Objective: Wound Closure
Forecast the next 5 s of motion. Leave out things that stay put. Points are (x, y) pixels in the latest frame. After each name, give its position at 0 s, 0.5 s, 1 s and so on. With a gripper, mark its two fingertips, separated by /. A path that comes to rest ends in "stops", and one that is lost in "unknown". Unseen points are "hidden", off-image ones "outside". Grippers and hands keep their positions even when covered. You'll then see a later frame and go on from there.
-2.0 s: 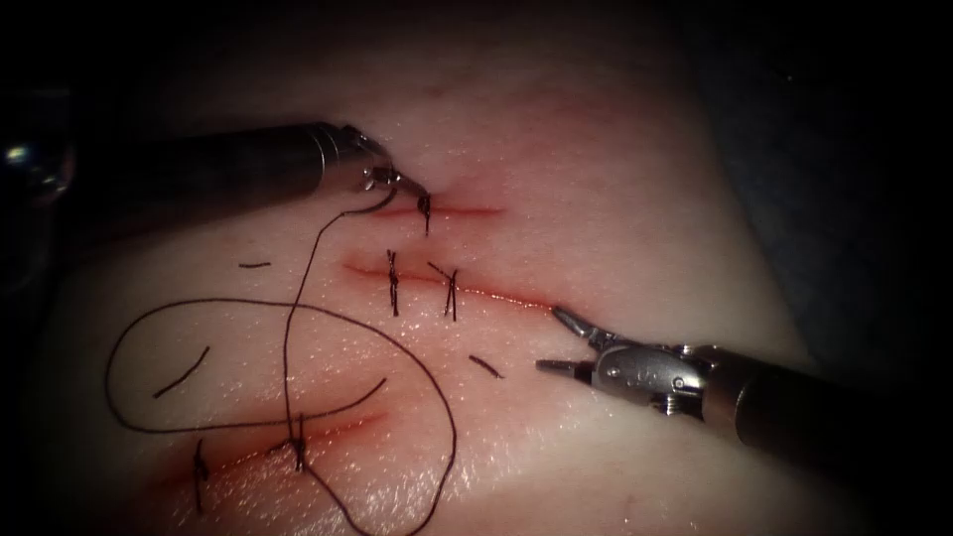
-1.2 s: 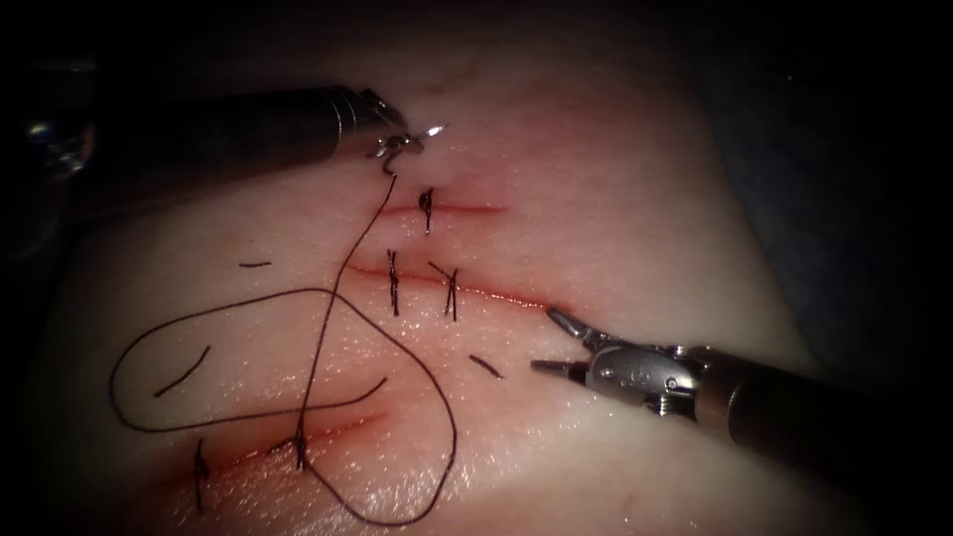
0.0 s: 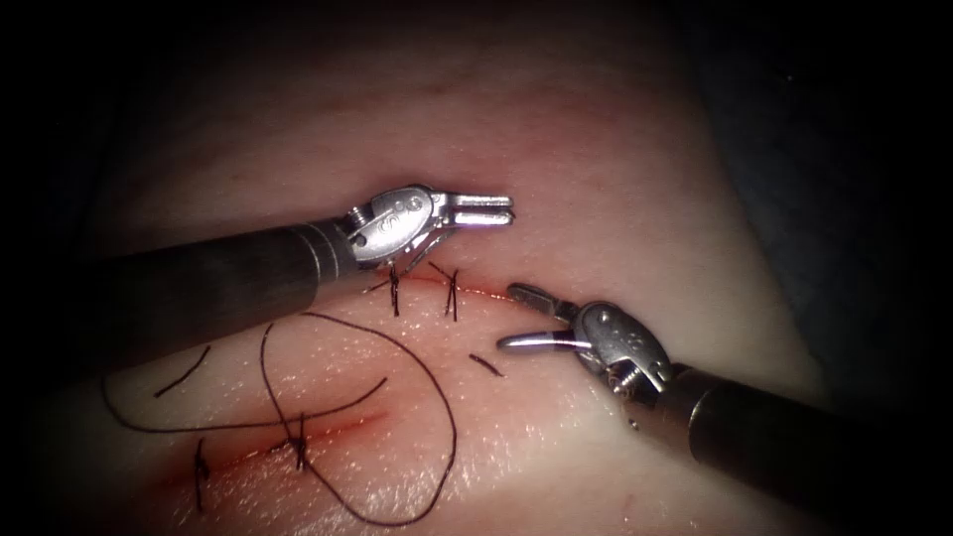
curved suture needle: (453, 226) (458, 273) (453, 309) (433, 322) (425, 329) (428, 341) (425, 344) (421, 348) stops
left gripper: (512, 203)/(512, 219) (501, 255)/(498, 270) (487, 297)/(486, 307) (473, 311)/(477, 317) (471, 321)/(475, 326) (477, 328)/(483, 334) (472, 333)/(478, 338) (466, 341)/(472, 345) stops
right gripper: (509, 289)/(497, 344) (523, 294)/(513, 350) (538, 278)/(528, 337) (516, 254)/(504, 317) (473, 253)/(462, 319) (447, 264)/(440, 327) (445, 275)/(438, 336) (444, 296)/(439, 344) (430, 311)/(421, 354) stops

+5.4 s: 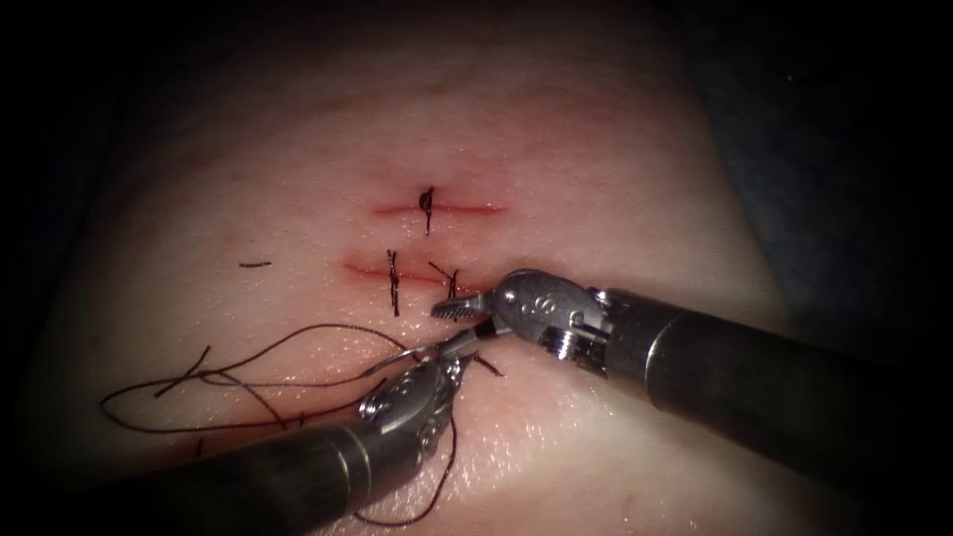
curved suture needle: (420, 354) (421, 347) (422, 348) (423, 350) (424, 352) (427, 352) (433, 347) (439, 341) stops
left gripper: (465, 347)/(471, 351) (478, 329)/(484, 335) (473, 337)/(479, 342) (467, 345)/(473, 350) (469, 347)/(475, 352) (470, 344)/(476, 350) (467, 337)/(474, 342) (465, 331)/(472, 335) (456, 322)/(473, 347) (460, 321)/(477, 354) (468, 321)/(481, 359)
right gripper: (432, 310)/(432, 356) (451, 319)/(454, 362) (448, 315)/(450, 357) (446, 311)/(446, 352) (442, 310)/(444, 352) (447, 304)/(449, 342) (466, 291)/(467, 316) (485, 278)/(484, 290) (495, 286)/(496, 300) (500, 290)/(501, 304) (504, 293)/(505, 307)

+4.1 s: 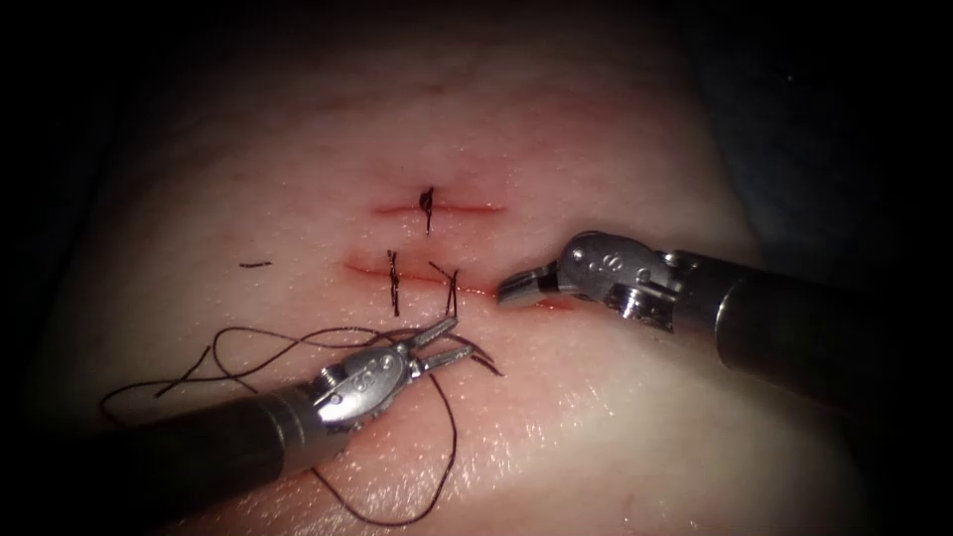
curved suture needle: (442, 339) (443, 339) (444, 338) (446, 341) (450, 353) (454, 361) (461, 356) (465, 358) (467, 361) (468, 348) (486, 313)
long black suture thread: (293, 396) (293, 396) (293, 396) (294, 396) (300, 395) (306, 396) (316, 402) (322, 404) (323, 405) (323, 403) (338, 395)
short black thread scrap: (485, 365) (485, 365) (485, 365) (486, 363) (491, 354) (494, 347) stops
left gripper: (454, 320)/(474, 350) (462, 321)/(478, 355) (469, 321)/(482, 359) (475, 327)/(485, 365) (477, 352)/(484, 372) (479, 370)/(484, 376) (484, 363)/(490, 370) (489, 361)/(495, 368) (492, 364)/(498, 372) (489, 369)/(512, 367) (481, 373)/(505, 370)
right gripper: (497, 287)/(499, 302) (501, 291)/(502, 305) (505, 294)/(505, 308) (504, 291)/(504, 309) (486, 266)/(484, 303) (471, 253)/(469, 307) (458, 284)/(469, 342) (440, 300)/(458, 361) (429, 306)/(446, 365) (431, 316)/(440, 354) (451, 290)/(454, 309)

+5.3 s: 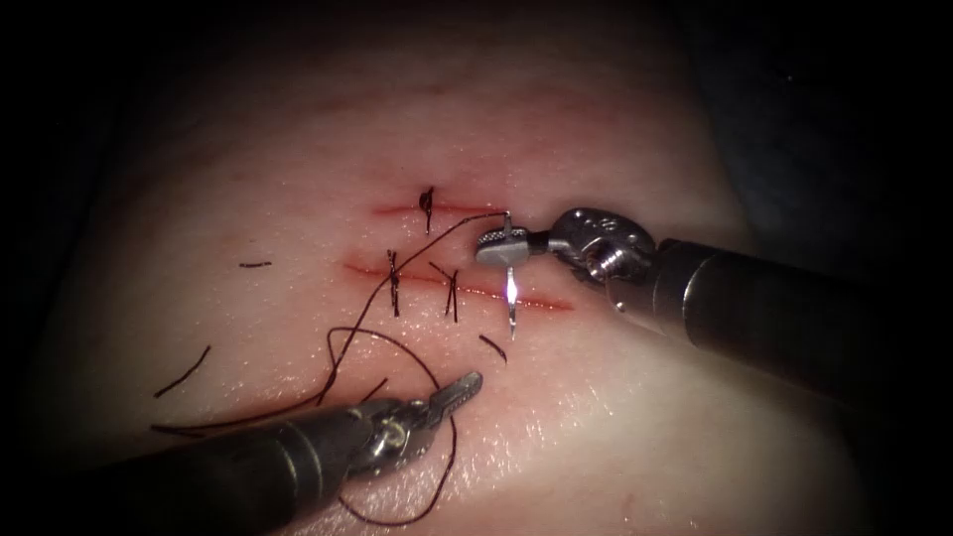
curved suture needle: (511, 275) (515, 258) (519, 240) (520, 236) (520, 234) (514, 261) (515, 292) (516, 301) (511, 308) (504, 315) (496, 318)
long black suture thread: (360, 384) (363, 382) (366, 380) (365, 381) (364, 384) (359, 394) (357, 406) (357, 408) (355, 409) stops
short black thread scrap: (494, 347) (494, 347) (494, 347) (494, 347) (494, 347) (494, 349) (484, 359) (478, 362) (475, 362) stops
left gripper: (474, 374)/(481, 381) (495, 342)/(503, 355) (517, 310)/(526, 330) (515, 310)/(523, 330) (508, 318)/(514, 337) (502, 325)/(509, 345) (487, 344)/(495, 365) stops
right gripper: (478, 241)/(478, 256) (485, 222)/(485, 236) (493, 203)/(492, 217) (496, 202)/(492, 218) (498, 206)/(492, 224) (492, 233)/(485, 252) (494, 260)/(488, 279) (495, 269)/(488, 288) (491, 277)/(484, 295) (485, 283)/(477, 302) (475, 285)/(468, 305)

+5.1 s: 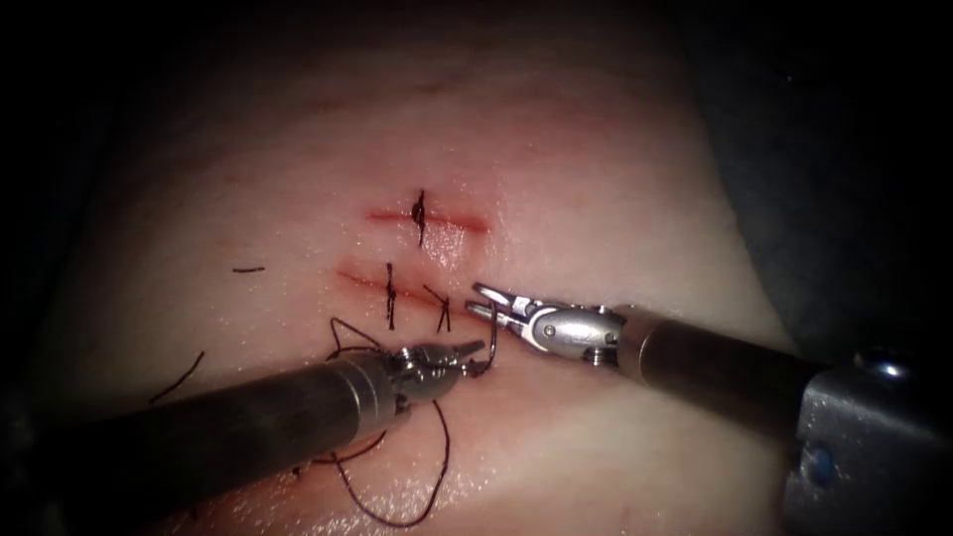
curved suture needle: (494, 319) (509, 301) (510, 286) (508, 269) (516, 265) (516, 269) (506, 286) (505, 294) (512, 295) (503, 309) (495, 314)
long black suture thread: (350, 412) (356, 404) (355, 397) (357, 383) (361, 376) (361, 376) (354, 390) (350, 400) (348, 405) (343, 411) (340, 411)
short black thread scrap: (471, 365) (474, 372) (468, 374) (466, 374) (463, 377) (460, 381) (460, 381) (457, 398) (453, 424) stops
left gripper: (482, 344)/(490, 365) (492, 350)/(499, 371) (487, 354)/(492, 375) (485, 356)/(490, 376) (482, 358)/(487, 379) (481, 361)/(487, 382) (481, 362)/(487, 383) (478, 380)/(484, 400) (473, 408)/(478, 428) stops
right gripper: (474, 286)/(466, 305) (488, 271)/(481, 290) (487, 260)/(479, 277) (485, 243)/(480, 256) (494, 250)/(492, 258) (492, 261)/(491, 267) (485, 268)/(479, 280) (488, 265)/(478, 281) (493, 265)/(484, 281) (485, 277)/(476, 295) (477, 285)/(469, 303)

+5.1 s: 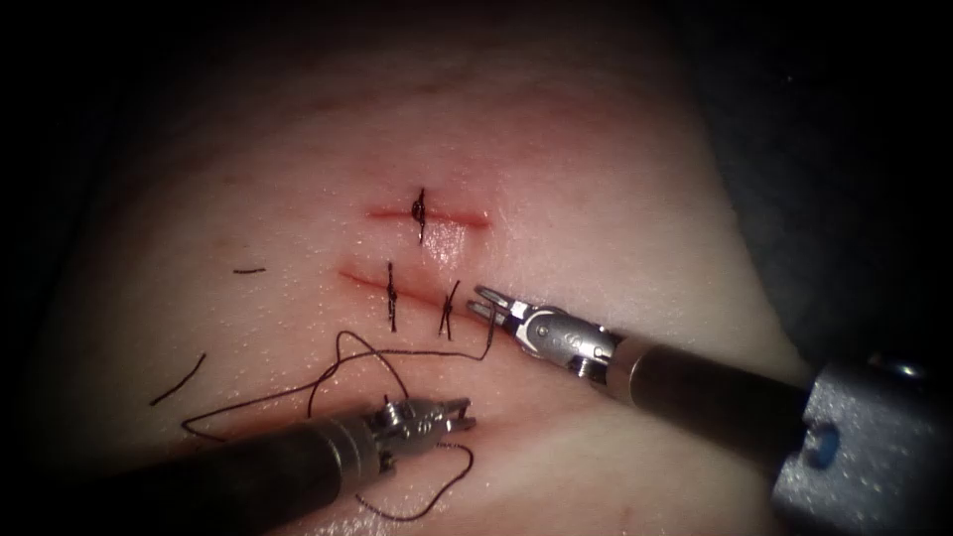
curved suture needle: (493, 316) (498, 307) (509, 293) (510, 286) (499, 295) (494, 302) (495, 304) (499, 304) (501, 303) (500, 295) (502, 280)
long black suture thread: (340, 411) (356, 406) (368, 398) (370, 388) (365, 389) (361, 392) (361, 393) (363, 395) (363, 395) (365, 389) (368, 383)
left gripper: (469, 402)/(474, 423) (477, 369)/(482, 387) (482, 355)/(487, 368) (482, 358)/(486, 371) (475, 362)/(478, 375) (468, 363)/(471, 377) (464, 364)/(467, 378) (463, 367)/(466, 380) stops
right gripper: (475, 287)/(468, 305) (481, 286)/(473, 301) (487, 274)/(481, 287) (487, 274)/(483, 283) (475, 290)/(472, 296) (469, 285)/(469, 302) (471, 272)/(473, 300) (476, 258)/(480, 295) (482, 244)/(482, 289) (488, 219)/(481, 266) (487, 234)/(481, 250)

